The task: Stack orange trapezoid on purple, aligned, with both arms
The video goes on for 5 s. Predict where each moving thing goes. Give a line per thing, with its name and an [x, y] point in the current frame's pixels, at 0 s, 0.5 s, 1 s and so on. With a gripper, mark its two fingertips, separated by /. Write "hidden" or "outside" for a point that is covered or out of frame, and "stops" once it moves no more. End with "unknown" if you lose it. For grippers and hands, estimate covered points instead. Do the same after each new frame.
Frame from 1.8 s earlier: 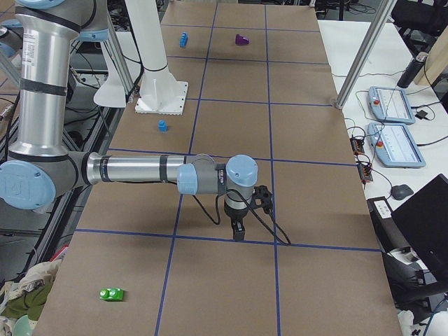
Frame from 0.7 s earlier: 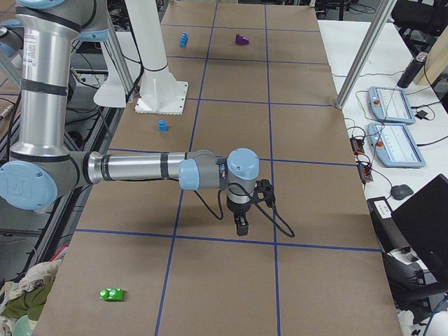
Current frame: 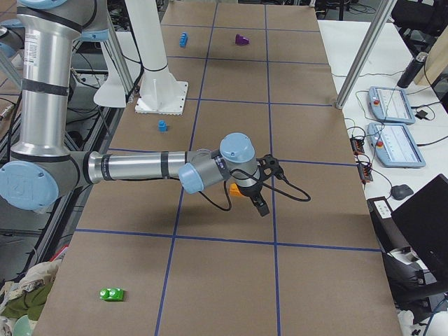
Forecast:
purple trapezoid block: [242, 40] [242, 40] [242, 40] [242, 40] [242, 40] [242, 40] [242, 40] [247, 48] [253, 57] [250, 74] [243, 93]
robot's left gripper: outside outside [252, 1]/[248, 6] [244, 19]/[243, 25] [241, 32]/[239, 39] [240, 37]/[239, 44] [240, 41]/[239, 44] [245, 45]/[245, 47] [254, 55]/[253, 58] [246, 74]/[245, 77] [240, 93]/[240, 96]
robot's right gripper: [251, 194]/[263, 213] [254, 189]/[266, 209] [257, 176]/[269, 194] [257, 171]/[267, 190] stops

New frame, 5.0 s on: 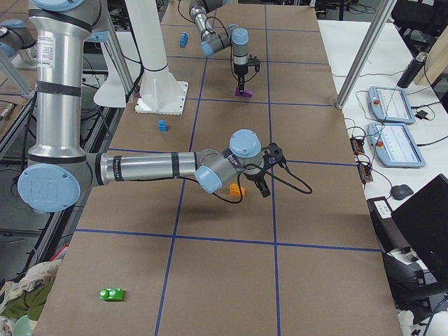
orange trapezoid block: [237, 190] [237, 190] [237, 190] [237, 190] [237, 190] [237, 190] [237, 190] [237, 190] [237, 190] [237, 189] [240, 176]
robot's left gripper: [241, 92]/[240, 95] [239, 98]/[239, 102] [239, 99]/[239, 103] [239, 97]/[238, 104] [241, 88]/[241, 97] [242, 53]/[239, 61] [250, 27]/[245, 34] [252, 22]/[246, 29] [252, 22]/[246, 29] [252, 22]/[246, 29] [252, 18]/[247, 25]
robot's right gripper: [254, 173]/[265, 192] [254, 173]/[264, 192] [254, 173]/[265, 192] [254, 173]/[265, 192] [254, 172]/[263, 191] [248, 166]/[253, 186] [244, 170]/[245, 188] [240, 177]/[238, 194] [236, 182]/[235, 196] [235, 186]/[235, 193] [240, 175]/[240, 181]

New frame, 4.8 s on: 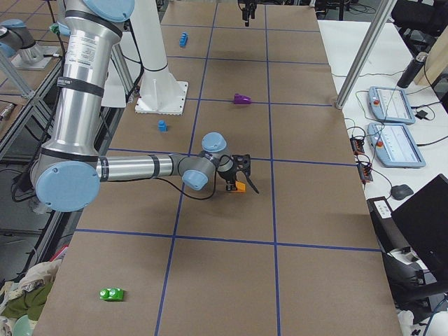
orange trapezoid block: [238, 187] [244, 154] [250, 120] [250, 102] [246, 97] [242, 92] stops
robot's left gripper: [251, 21]/[246, 28] [256, 7]/[252, 14] [251, 1]/[249, 7] outside/[248, 3] stops
robot's right gripper: [237, 181]/[237, 188] [251, 152]/[251, 158] [255, 115]/[255, 121] [245, 92]/[245, 97] [241, 85]/[241, 89] [240, 90]/[240, 94] stops

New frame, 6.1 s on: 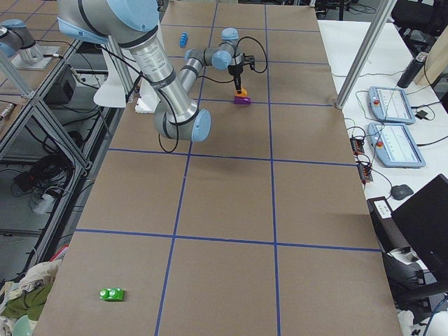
robot's left gripper: outside/[248, 3] outside/[248, 3] outside/[248, 3] outside/[248, 3] outside/[248, 3] outside/[248, 3] outside/[246, 4] outside/[245, 3] outside outside outside
robot's right gripper: [239, 90]/[239, 94] [238, 92]/[239, 96] [238, 94]/[238, 97] [238, 96]/[238, 100] [236, 92]/[237, 101] [237, 79]/[238, 90] [252, 78]/[254, 91] [269, 109]/[277, 124] [273, 162]/[284, 181] [256, 197]/[263, 219] [247, 206]/[253, 230]

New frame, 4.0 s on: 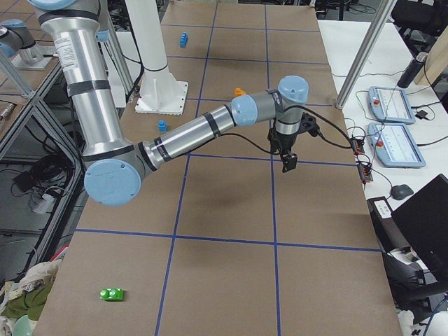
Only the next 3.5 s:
robot's right gripper: [273, 163]/[284, 181] [255, 197]/[263, 219] [247, 206]/[252, 230] [244, 210]/[248, 234] [244, 210]/[248, 234] [244, 210]/[249, 234] [243, 211]/[248, 235] [239, 214]/[243, 238]

